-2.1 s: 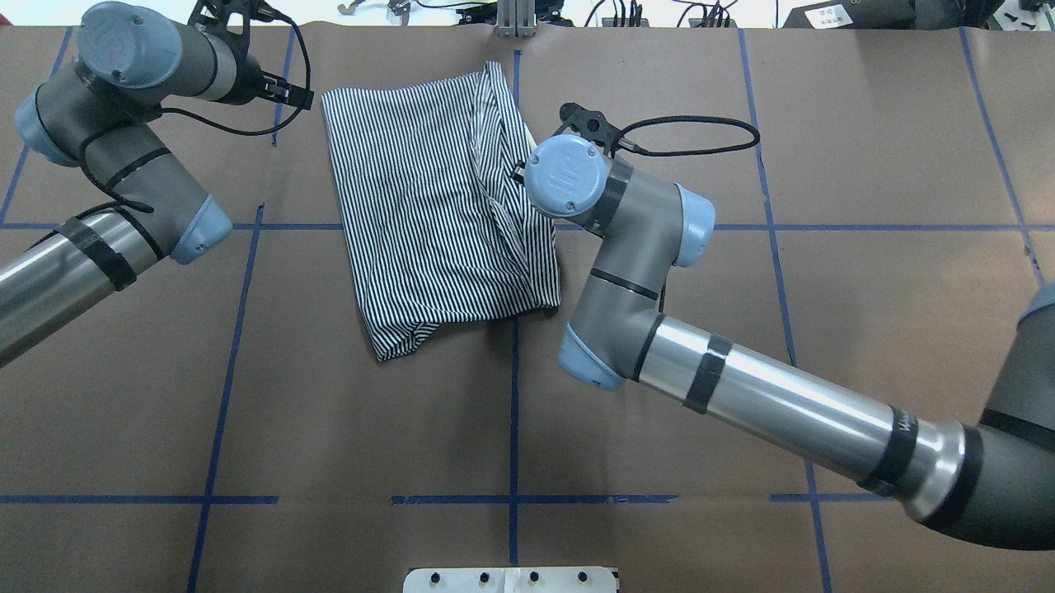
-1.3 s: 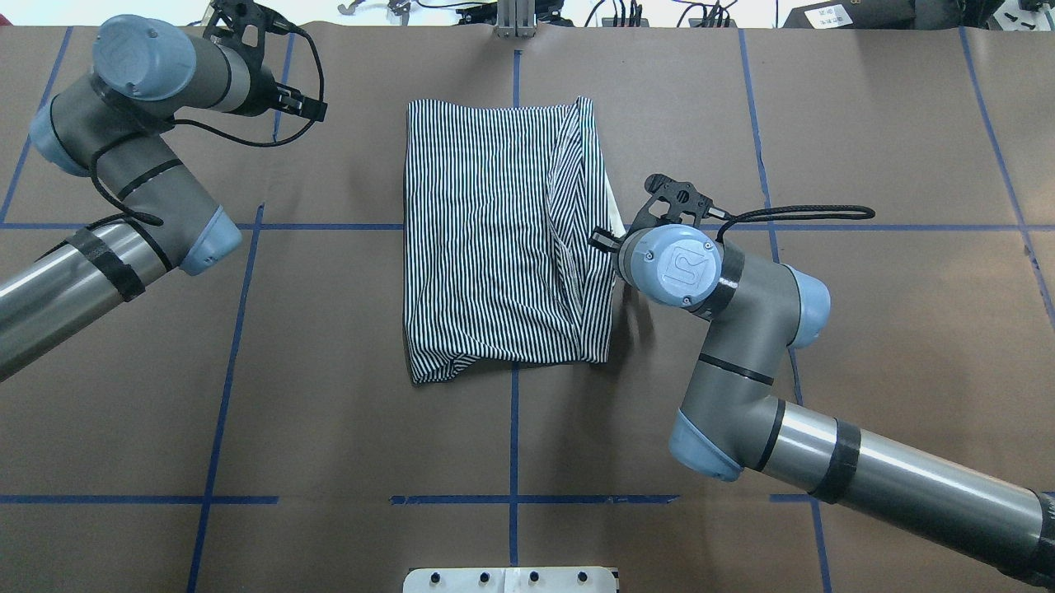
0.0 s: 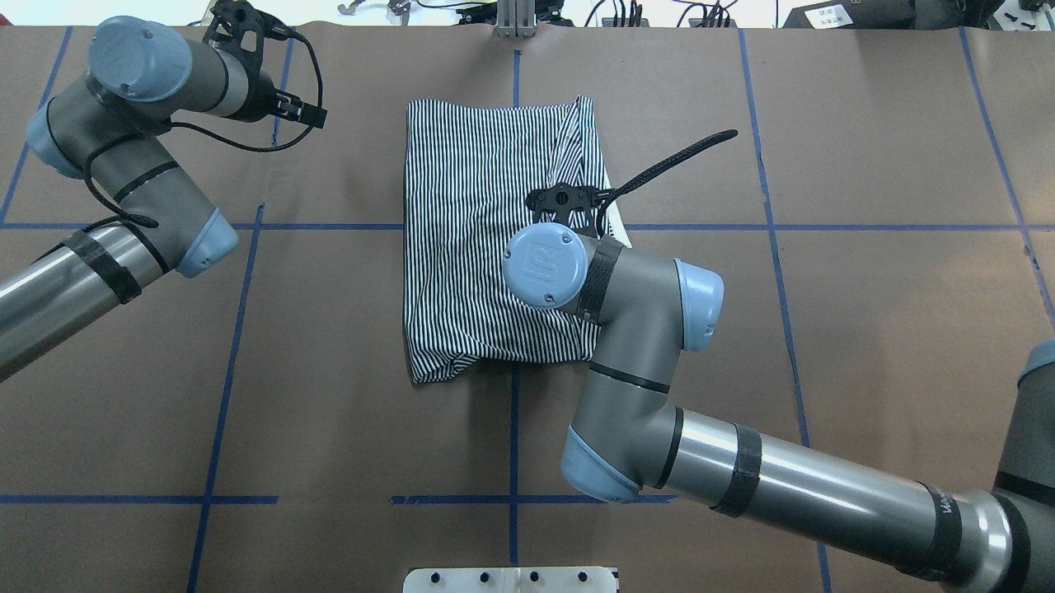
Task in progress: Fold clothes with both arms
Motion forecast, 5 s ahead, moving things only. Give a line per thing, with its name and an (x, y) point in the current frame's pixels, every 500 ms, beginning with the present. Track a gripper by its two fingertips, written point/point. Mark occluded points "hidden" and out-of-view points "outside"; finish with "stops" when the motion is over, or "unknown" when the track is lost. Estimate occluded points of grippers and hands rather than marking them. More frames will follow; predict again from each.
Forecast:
robot's left gripper: (269, 98)/(321, 118) (269, 98)/(321, 118) (269, 98)/(321, 118) (271, 99)/(323, 119) (279, 107)/(331, 125) (289, 115)/(340, 132) (330, 162)/(383, 168) (375, 273)/(428, 262) (410, 348)/(448, 331) (404, 358)/(441, 341) (405, 360)/(441, 345)
robot's right gripper: (559, 279)/(601, 277) (559, 298)/(592, 294) (574, 300)/(586, 298) (601, 302)/(601, 302) (638, 310)/(639, 310) (621, 280)/(660, 276) (614, 243)/(673, 253) (629, 236)/(678, 264) (640, 235)/(682, 268) stops

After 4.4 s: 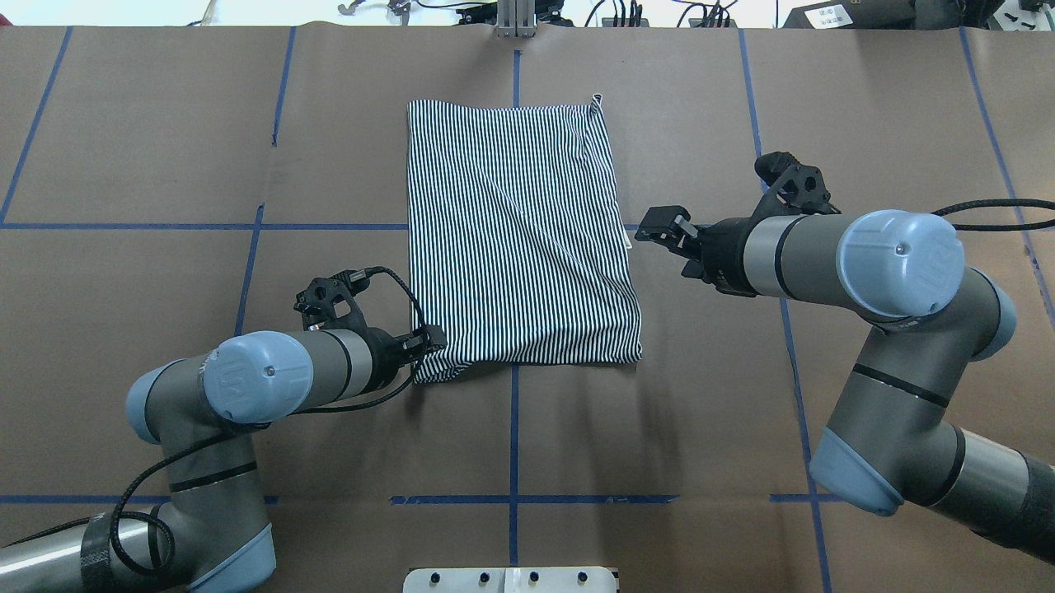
robot's left gripper: (404, 358)/(442, 341) (405, 360)/(441, 344) (412, 360)/(447, 345) (414, 360)/(448, 346) (416, 367)/(449, 353) (431, 365)/(439, 361) (436, 363)/(437, 362) stops
robot's right gripper: (640, 233)/(682, 266) (640, 233)/(683, 266) (641, 233)/(684, 266) (641, 233)/(684, 267) (640, 233)/(684, 267) (640, 234)/(684, 267) (640, 235)/(683, 269) (623, 246)/(662, 279) (609, 277)/(645, 310) (587, 291)/(623, 323) (583, 316)/(618, 345)

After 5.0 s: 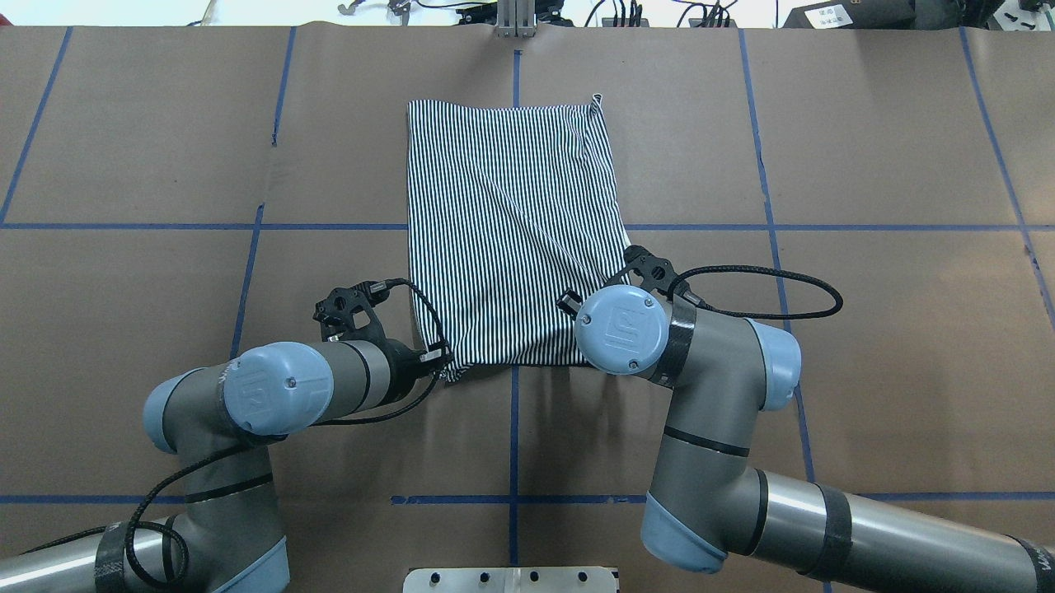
black-and-white striped shirt: (518, 239) (518, 239) (518, 239) (518, 240) (518, 240) (514, 247) (510, 307) (508, 342) (504, 326) (501, 322) (501, 314)
robot's left gripper: (439, 361)/(440, 361) (438, 362)/(439, 361) (438, 362)/(439, 361) (437, 362)/(438, 361) (440, 361)/(441, 361) (440, 365)/(441, 364) (417, 381)/(418, 381) (394, 402)/(395, 402) (406, 321)/(407, 321) (412, 256)/(414, 256) (415, 248)/(416, 248)
robot's right gripper: (582, 316)/(618, 346) (576, 314)/(612, 342) (581, 314)/(615, 341) (594, 324)/(601, 330) (593, 324)/(596, 326) (587, 320)/(590, 322) (591, 358)/(594, 360) (598, 393)/(602, 395) (582, 347)/(585, 349) (563, 293)/(566, 295) (564, 263)/(567, 265)

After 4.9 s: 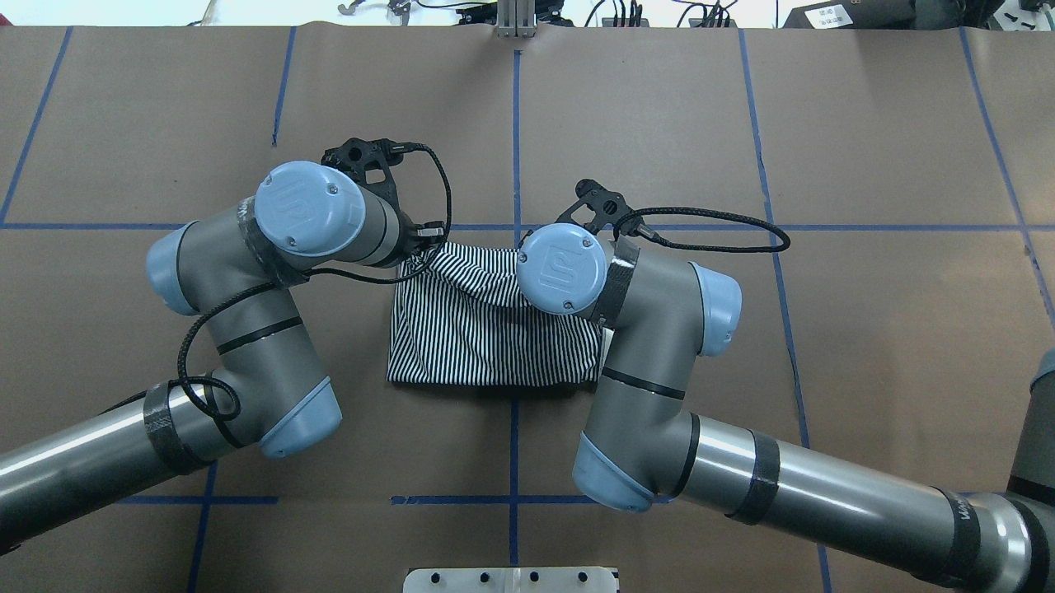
robot's left gripper: (416, 248)/(417, 247) (404, 240)/(415, 239) (346, 220)/(394, 227) (338, 219)/(397, 226) (338, 219)/(397, 226) (339, 221)/(397, 228) (357, 247)/(415, 254) (380, 262)/(438, 268) (363, 219)/(419, 227) (331, 169)/(388, 180) (207, 124)/(274, 153)
robot's right gripper: (563, 268)/(566, 270) (556, 250)/(576, 261) (526, 241)/(584, 266) (510, 302)/(571, 318) (527, 302)/(586, 308) (551, 214)/(608, 220) (598, 148)/(655, 153) (605, 145)/(664, 151) (610, 149)/(669, 155) (616, 157)/(677, 163) (754, 149)/(821, 144)

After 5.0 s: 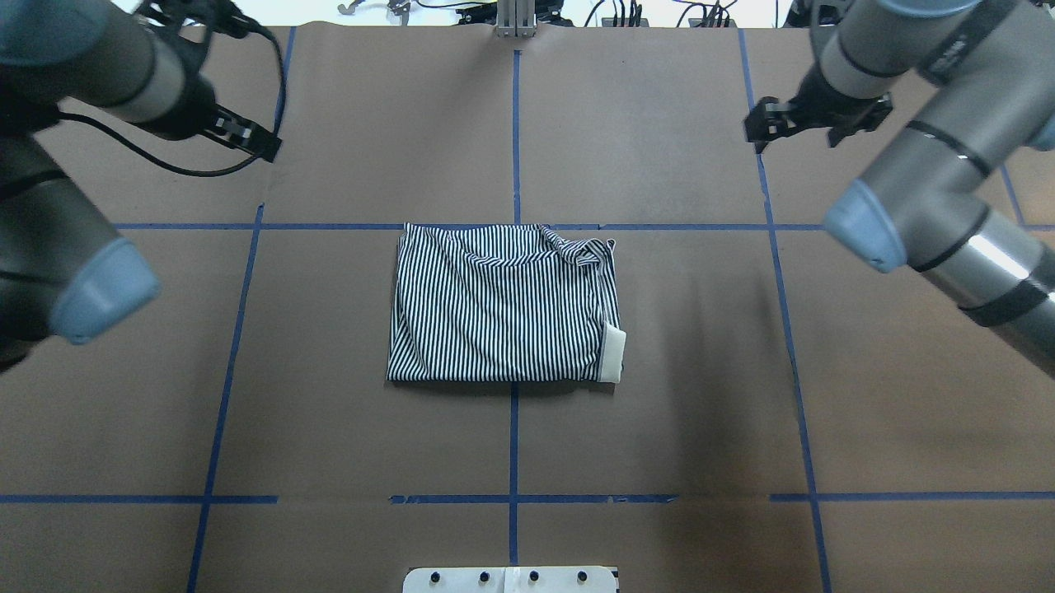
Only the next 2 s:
robot's left gripper: (194, 121)/(262, 151) outside outside outside outside
robot's right gripper: (766, 149)/(834, 143) (1053, 192)/outside outside outside outside

